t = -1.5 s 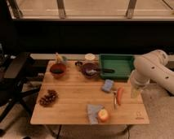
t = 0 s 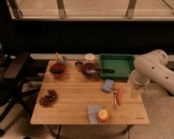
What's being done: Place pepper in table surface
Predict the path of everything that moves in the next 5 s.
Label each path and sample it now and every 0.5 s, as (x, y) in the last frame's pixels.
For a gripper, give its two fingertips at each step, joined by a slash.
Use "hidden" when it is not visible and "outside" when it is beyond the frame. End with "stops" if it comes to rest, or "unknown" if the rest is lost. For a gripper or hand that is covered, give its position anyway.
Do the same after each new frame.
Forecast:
red chili pepper: (119, 96) (119, 96) (119, 96) (119, 96) (119, 96) (119, 96) (119, 96) (119, 96) (119, 96) (118, 96) (117, 90)
robot's right gripper: (133, 98)/(129, 82) (137, 96)/(129, 80) (136, 91)/(125, 78) (134, 92)/(124, 78) (132, 93)/(123, 81) (131, 93)/(121, 81) (125, 96)/(115, 84) (125, 99)/(115, 88) (124, 100)/(116, 91) (122, 95)/(121, 94) (121, 87)/(121, 86)

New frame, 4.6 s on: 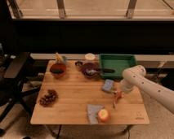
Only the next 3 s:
red chili pepper: (118, 96) (116, 88) (111, 83) (106, 82) (94, 82) (81, 88) (76, 92)
robot's right gripper: (122, 94)/(121, 93) (120, 85)/(120, 84) (108, 80)/(108, 79) (108, 80)/(107, 79) (95, 80)/(94, 79) (83, 86)/(80, 84) (82, 93)/(72, 84)

